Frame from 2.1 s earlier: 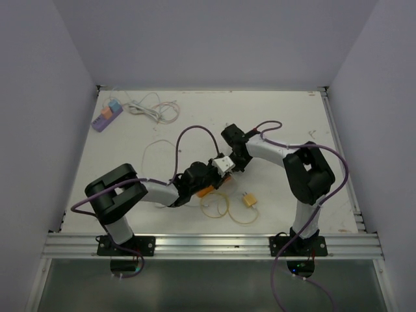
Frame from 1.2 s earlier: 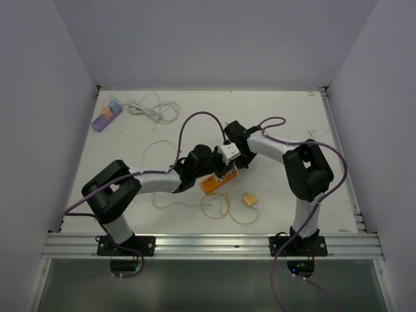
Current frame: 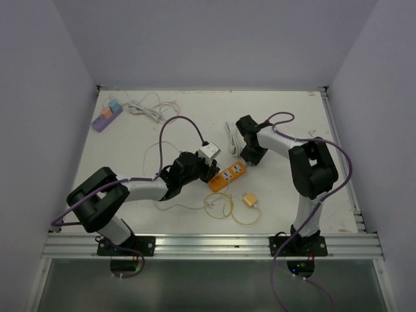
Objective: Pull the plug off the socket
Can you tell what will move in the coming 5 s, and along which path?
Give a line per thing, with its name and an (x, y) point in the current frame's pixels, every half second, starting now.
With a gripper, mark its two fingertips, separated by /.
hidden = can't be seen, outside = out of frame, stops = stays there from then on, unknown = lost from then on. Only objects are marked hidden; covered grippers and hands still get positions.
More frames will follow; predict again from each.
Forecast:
orange power strip: (227, 176) (226, 177) (226, 177) (226, 177) (226, 177) (226, 175) (225, 164) stops
teal plug: hidden hidden (226, 161) (226, 161) (226, 161) (227, 159) (233, 151) (241, 149) stops
yellow plug: (250, 200) (250, 200) (250, 200) (250, 200) (250, 201) (250, 200) (253, 196) (258, 193) stops
robot's left gripper: (216, 165)/(219, 168) (215, 153)/(222, 159) (197, 147)/(217, 157) (134, 126)/(159, 122) (112, 152)/(136, 146) (112, 150)/(136, 144) (114, 150)/(138, 144) (115, 150)/(139, 144) stops
robot's right gripper: (248, 161)/(253, 164) (255, 152)/(263, 156) (245, 160)/(261, 162) (212, 193)/(227, 182) (199, 210)/(209, 195) (209, 196)/(209, 196) (240, 167)/(241, 167) (282, 157)/(282, 157) (273, 147)/(283, 150) (210, 163)/(221, 157) (186, 174)/(194, 165)

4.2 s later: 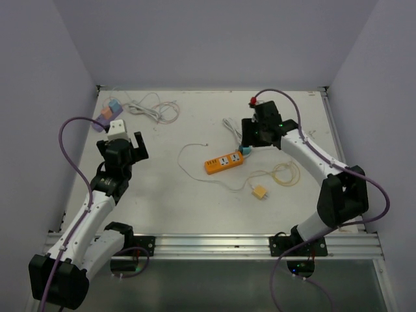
orange power strip: (224, 162) (224, 162) (224, 162) (231, 160) (251, 157) (274, 157) (291, 150) stops
teal plug: (244, 149) (244, 149) (244, 149) (244, 149) hidden hidden (269, 135) (270, 135) hidden hidden hidden
yellow plug: (259, 192) (259, 192) (259, 192) (259, 192) (260, 192) (265, 195) stops
robot's left gripper: (117, 150)/(141, 145) (117, 150)/(141, 145) (117, 150)/(141, 145) (117, 150)/(141, 145) (117, 150)/(141, 145) (118, 150)/(141, 145) (122, 151)/(145, 147) (127, 125)/(150, 119) (101, 119)/(121, 112) (88, 105)/(108, 103) (94, 116)/(112, 117)
robot's right gripper: (243, 144)/(255, 143) (194, 171)/(203, 163) (189, 177)/(196, 169) (192, 173)/(193, 172) (233, 155)/(233, 155) (267, 151)/(267, 151) (271, 154)/(279, 155) (255, 140)/(274, 143) (244, 147)/(261, 148) (241, 151)/(258, 150) (240, 153)/(257, 151)

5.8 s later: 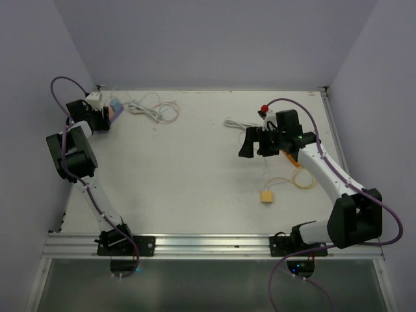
purple power strip: (110, 118) (119, 120) (146, 124) (183, 149) (203, 169) (206, 177) (205, 176) (205, 176) (206, 176) (208, 175) (212, 173)
blue plug: (115, 104) (120, 105) (148, 109) (188, 134) (211, 154) (215, 161) (215, 161) (215, 161) (215, 161) (217, 161) (222, 160)
pink plug: (109, 112) (118, 113) (146, 117) (184, 142) (205, 162) (207, 170) (207, 170) (207, 170) (208, 170) (210, 169) (214, 167)
robot's left gripper: (97, 122)/(111, 123) (111, 129)/(121, 130) (140, 132)/(150, 133) (178, 156)/(188, 158) (193, 179)/(202, 185) (193, 180)/(202, 186) (190, 176)/(202, 186) (192, 176)/(202, 185) (193, 177)/(204, 187) (196, 177)/(204, 185) (203, 175)/(210, 184)
robot's right gripper: (240, 154)/(257, 152) (240, 152)/(258, 149) (242, 149)/(259, 146) (244, 156)/(262, 154) (245, 161)/(264, 159) (245, 162)/(264, 160) (237, 168)/(256, 165) (235, 163)/(253, 160) (234, 162)/(253, 159) (232, 161)/(251, 158) (226, 158)/(243, 150)

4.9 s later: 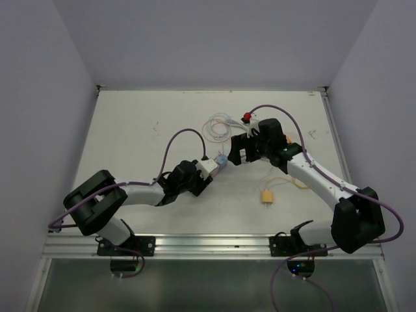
purple power strip: (211, 173) (215, 171) (216, 171) (216, 171) (216, 171) (216, 171) (219, 171) (221, 171) (223, 170) stops
pink plug: (213, 168) (216, 166) (216, 166) (216, 166) (216, 166) (216, 166) (219, 166) (222, 165) stops
robot's left gripper: (200, 175)/(207, 184) (202, 173)/(208, 182) (203, 173)/(210, 181) (204, 173)/(210, 182) (204, 173)/(210, 182) (204, 173)/(210, 182) (206, 173)/(213, 181) (208, 173)/(214, 181) (210, 174)/(216, 181) stops
robot's right gripper: (228, 158)/(246, 151) (226, 158)/(241, 146) (223, 160)/(237, 151) (223, 159)/(234, 152) (222, 159)/(233, 152) (221, 159)/(229, 154) (224, 158)/(231, 154) (226, 158)/(234, 154) (228, 158)/(235, 153) stops

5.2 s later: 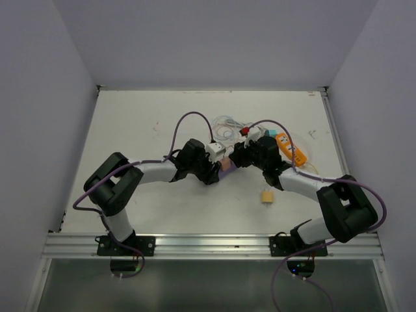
robot's right gripper: (229, 155)/(236, 151) (228, 150)/(235, 146) (230, 146)/(237, 142) (253, 157)/(262, 155) (256, 162)/(273, 161) (231, 164)/(247, 156) (221, 163)/(235, 155) (216, 162)/(229, 154) (215, 160)/(221, 156) (215, 160)/(222, 155) (217, 155)/(223, 150)

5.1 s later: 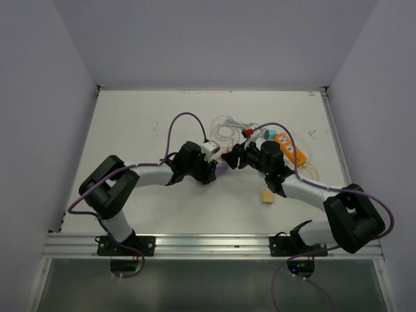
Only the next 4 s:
purple power strip: (221, 166) (213, 163) (203, 162) (197, 163) (193, 165) stops
blue plug: hidden (265, 171) hidden hidden (254, 168) stops
pink plug: (228, 155) hidden (252, 189) (248, 190) (242, 185) stops
robot's left gripper: (206, 172)/(214, 178) (199, 172)/(208, 177) (190, 172)/(200, 176) (184, 174)/(194, 177) (177, 169)/(193, 174) (155, 136)/(179, 139) (83, 120)/(114, 118) (59, 132)/(91, 128) (62, 131)/(93, 127)
robot's right gripper: (222, 155)/(230, 149) (241, 158)/(250, 154) (245, 182)/(254, 180) (240, 185)/(255, 183) (242, 169)/(263, 166) (302, 134)/(333, 135) (350, 150)/(388, 154) (354, 152)/(393, 156) (358, 154)/(397, 158)

